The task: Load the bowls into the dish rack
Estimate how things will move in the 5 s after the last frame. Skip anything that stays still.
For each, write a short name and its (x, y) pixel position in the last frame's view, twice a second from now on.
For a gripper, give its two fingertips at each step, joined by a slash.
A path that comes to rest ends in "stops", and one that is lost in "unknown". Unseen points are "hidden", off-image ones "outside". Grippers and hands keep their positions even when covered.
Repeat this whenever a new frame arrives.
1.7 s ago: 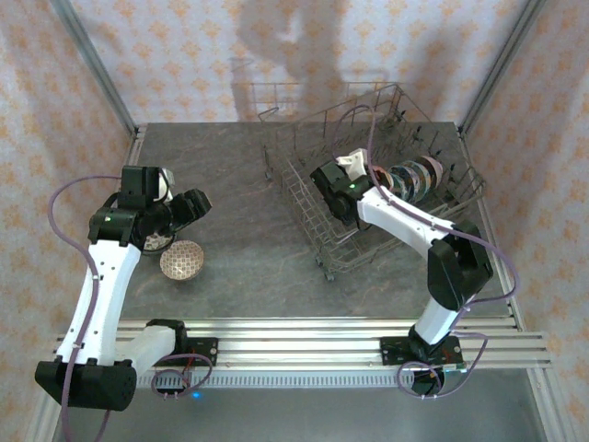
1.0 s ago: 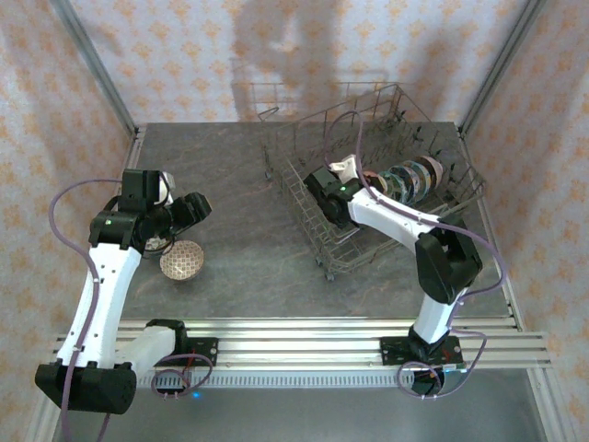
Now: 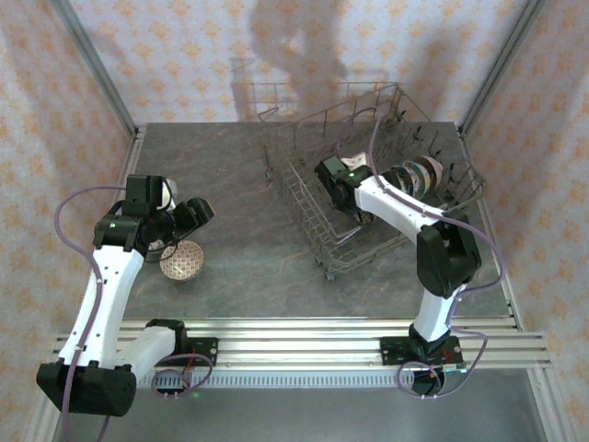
brown lattice bowl: (182, 261) (182, 261) (182, 261) (182, 261) (182, 261) (188, 254) (202, 236) (231, 210) (263, 190) (272, 190) (277, 189)
robot's left gripper: (190, 227)/(209, 214) (180, 232)/(201, 218) (161, 268)/(183, 249) (163, 289)/(180, 267) (172, 287)/(183, 270) (181, 281)/(184, 275) (186, 267)/(186, 266) (216, 216)/(217, 215) (247, 198)/(248, 197) (254, 196)/(255, 195) (259, 196)/(260, 196)
robot's right gripper: (370, 193)/(394, 183) (373, 183)/(406, 176) (372, 187)/(408, 183) (365, 188)/(399, 184) (364, 189)/(398, 184) (365, 190)/(399, 186) (362, 186)/(394, 182) (310, 180)/(335, 174) (290, 187)/(308, 183) (292, 184)/(303, 182) (300, 184)/(300, 184)

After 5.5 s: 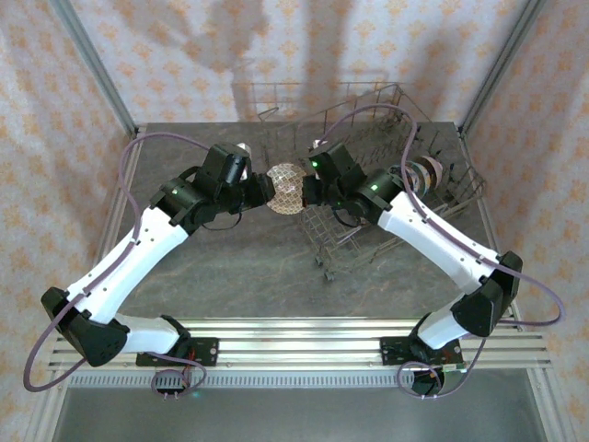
wire dish rack: (368, 180) (368, 180) (368, 180) (368, 180) (366, 180) (349, 189) (337, 193) stops
brown lattice bowl: (287, 189) (329, 153) (375, 141) (378, 145) (379, 139) (384, 134) (385, 127) (387, 130) (389, 137) (380, 141) (374, 149)
pink bowl with floral interior: (364, 204) (364, 204) (364, 204) (364, 204) (363, 205) (340, 215) (327, 221) stops
green leaf-pattern bowl: hidden hidden (388, 192) (388, 192) (387, 193) (367, 206) (354, 213) stops
robot's left gripper: (259, 191)/(270, 187) (257, 174)/(278, 168) (288, 178)/(309, 174) (301, 183)/(308, 181) (298, 183)/(304, 181) (270, 184)/(275, 183) (250, 189)/(258, 187) (227, 180)/(245, 173) (205, 187)/(223, 178) (194, 194)/(213, 184) (195, 198)/(214, 188)
robot's right gripper: (310, 185)/(310, 185) (352, 157)/(352, 157) (400, 147)/(400, 147) (403, 148)/(403, 148) (405, 142)/(405, 142) (409, 133)/(409, 133) (408, 127)/(408, 127) (395, 129)/(395, 129) (392, 131)/(392, 131) (382, 135)/(382, 135) (375, 136)/(376, 135)

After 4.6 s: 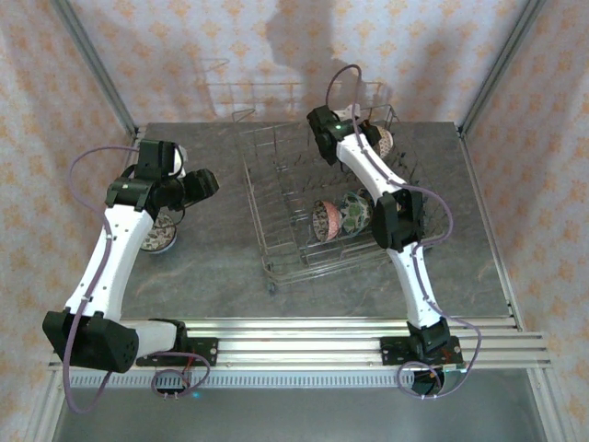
brown lattice bowl: (378, 142) (372, 150) (370, 154) hidden hidden hidden hidden hidden hidden hidden hidden
robot's left gripper: (195, 194)/(213, 185) (195, 198)/(214, 189) (194, 203)/(213, 193) (162, 218)/(183, 207) (156, 231)/(176, 218) (154, 226)/(172, 215) (160, 225)/(172, 218) (167, 222)/(171, 219) (168, 222)/(170, 221) (169, 222)/(170, 221) (166, 209)/(166, 209)
robot's right gripper: (380, 135)/(380, 135) (371, 140)/(375, 136) (361, 151)/(375, 139) (359, 157)/(387, 143) (366, 171)/(400, 161) (375, 176)/(409, 170) (373, 179)/(406, 173) (372, 179)/(405, 174) (371, 180)/(403, 175) (369, 181)/(402, 176) (362, 178)/(394, 174)

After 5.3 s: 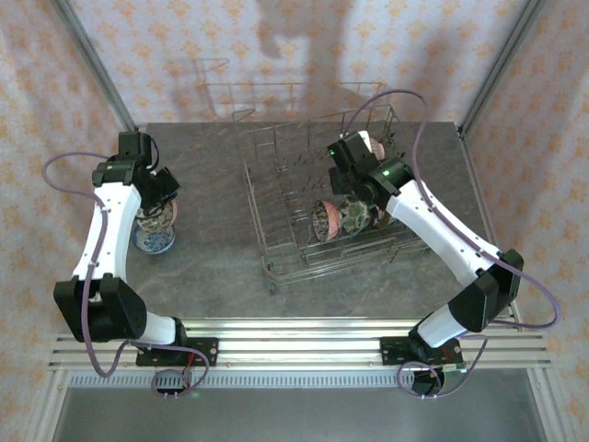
pink bowl with floral interior: (156, 213) (198, 182) (230, 168) (236, 161) (235, 158) (235, 157) (245, 155) (262, 146) (306, 120) (345, 136) (351, 140)
robot's left gripper: (169, 196)/(170, 196) (205, 163)/(205, 163) (235, 145)/(235, 145) (241, 145)/(241, 145) (240, 142)/(240, 142) (241, 143)/(241, 143) (236, 150)/(240, 141) (227, 148)/(238, 130) (205, 147)/(222, 129) (217, 176)/(237, 166) (236, 192)/(254, 185)
robot's right gripper: (344, 176)/(376, 170) (290, 182)/(319, 172) (243, 189)/(266, 179) (252, 174)/(270, 170) (251, 163)/(265, 162) (257, 159)/(260, 159) (264, 159)/(266, 159) (285, 154)/(286, 154) (333, 124)/(335, 124) (363, 143)/(364, 143) (368, 143)/(369, 143)

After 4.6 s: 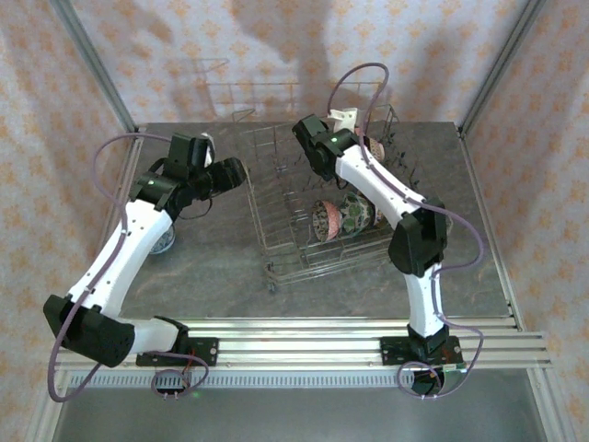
pink bowl with floral interior: (348, 137) (352, 141) (352, 145) (348, 147) (345, 149) (342, 154) (339, 158) (338, 160) hidden hidden hidden
robot's left gripper: (220, 181)/(240, 172) (239, 191)/(256, 185) (254, 203)/(270, 197) (256, 203)/(271, 198) (255, 203)/(270, 198) (233, 194)/(250, 187) (220, 199)/(237, 191) (205, 206)/(223, 196) (171, 223)/(190, 208) (159, 244)/(179, 230) (155, 232)/(175, 220)
robot's right gripper: (366, 143)/(367, 143) (367, 143)/(368, 143) (367, 143)/(368, 143) (361, 144)/(362, 144) (353, 145)/(354, 145) (346, 148)/(350, 146) (339, 154)/(349, 149) (328, 163)/(351, 152) (326, 150)/(357, 142) (334, 172)/(369, 166) (331, 175)/(363, 172)

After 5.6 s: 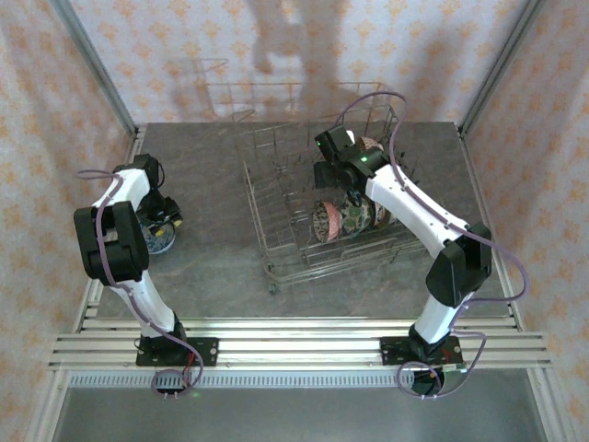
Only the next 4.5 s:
blue and white bowl: (156, 236) (159, 231) (162, 226) (185, 209) (207, 193) (230, 177) (230, 175) (231, 176) (240, 167) (254, 157)
robot's left gripper: (162, 232)/(174, 225) (170, 229)/(171, 228) (177, 209)/(178, 209) (203, 180)/(203, 180) (228, 159)/(228, 158) (232, 157)/(232, 157) (233, 156)/(233, 156) (237, 155)/(237, 155) (234, 160)/(241, 146) (229, 147)/(241, 127)
robot's right gripper: (326, 175)/(355, 172) (326, 175)/(355, 171) (312, 176)/(341, 172) (263, 183)/(288, 175) (235, 189)/(257, 180) (242, 183)/(261, 180) (243, 178)/(255, 177) (251, 175)/(252, 175) (262, 169)/(262, 169) (280, 163)/(280, 163)

